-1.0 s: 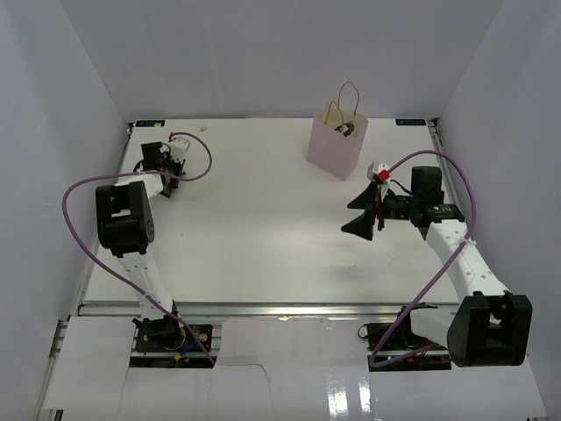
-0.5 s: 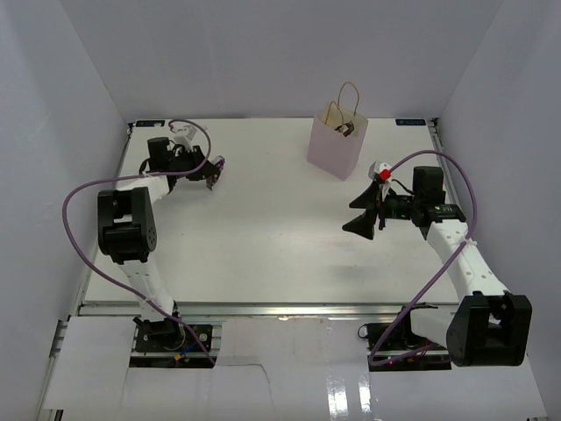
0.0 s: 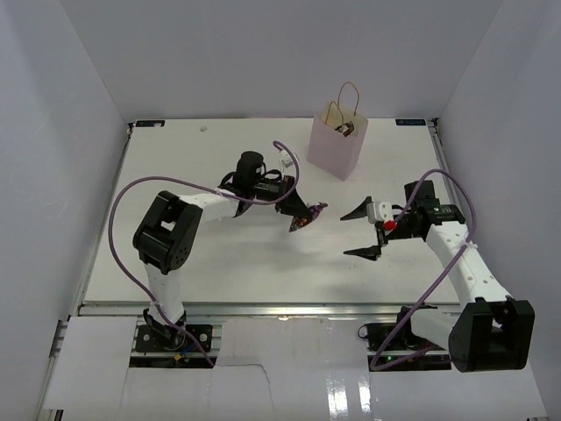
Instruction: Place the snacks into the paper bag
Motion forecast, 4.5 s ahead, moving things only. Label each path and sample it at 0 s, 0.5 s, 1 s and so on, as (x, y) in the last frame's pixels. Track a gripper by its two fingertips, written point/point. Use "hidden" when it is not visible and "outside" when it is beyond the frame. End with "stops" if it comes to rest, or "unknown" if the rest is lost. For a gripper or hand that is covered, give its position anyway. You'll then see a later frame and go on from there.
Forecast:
purple snack packet: (308, 216) (308, 242) (303, 250) (304, 250) (321, 212) (347, 107) (348, 96) hidden hidden hidden
robot's left gripper: (310, 214)/(311, 215) (313, 240)/(312, 242) (311, 248)/(310, 250) (312, 246)/(310, 250) (268, 197)/(274, 219) (242, 204)/(259, 227) (238, 203)/(256, 226) (238, 204)/(256, 226) (234, 202)/(254, 224) (230, 203)/(251, 221)
robot's right gripper: (342, 251)/(340, 219) (325, 262)/(313, 229) (314, 253)/(308, 232) (311, 247)/(309, 241) (329, 214)/(329, 212) (359, 110)/(360, 108) (355, 97)/(357, 95) (347, 108)/(361, 96) (357, 163)/(380, 148) (372, 215)/(399, 206)

